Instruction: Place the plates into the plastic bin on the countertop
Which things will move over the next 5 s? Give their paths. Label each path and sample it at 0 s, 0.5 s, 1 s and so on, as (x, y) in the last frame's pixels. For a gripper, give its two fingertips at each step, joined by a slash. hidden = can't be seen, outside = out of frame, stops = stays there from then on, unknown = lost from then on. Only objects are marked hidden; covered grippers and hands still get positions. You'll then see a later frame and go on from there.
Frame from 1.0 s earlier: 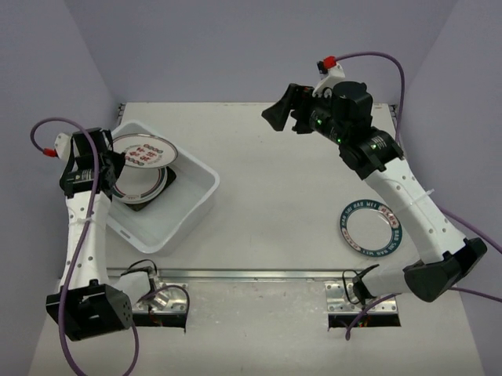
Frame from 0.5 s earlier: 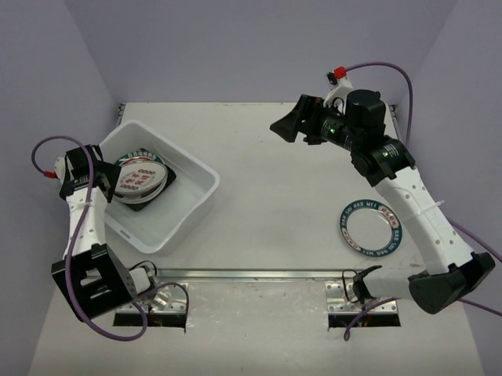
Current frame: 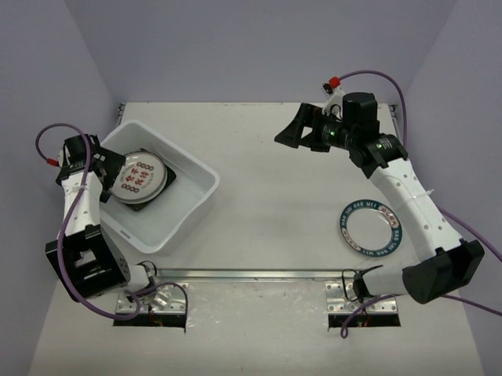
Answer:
white plate with teal lettered rim: (371, 228) (371, 228) (371, 228) (369, 225) (327, 201) (177, 165) (133, 165) (135, 173) stops
robot's left gripper: (111, 189)/(124, 164) (242, 144)/(266, 138) (327, 226)/(348, 221) (349, 220)/(350, 220) (317, 166)/(317, 166) (111, 135)/(111, 135) (124, 182)/(124, 181) (106, 185)/(119, 159) (127, 164)/(154, 148) (123, 184)/(155, 174) (116, 172)/(149, 162)
robot's right gripper: (277, 138)/(298, 142) (300, 137)/(326, 142) (336, 159)/(361, 165) (337, 174)/(363, 180) (331, 168)/(358, 173) (308, 149)/(335, 155) (302, 143)/(327, 150) (302, 146)/(327, 151) (324, 149)/(355, 149) (346, 196)/(378, 194) (358, 188)/(394, 188)

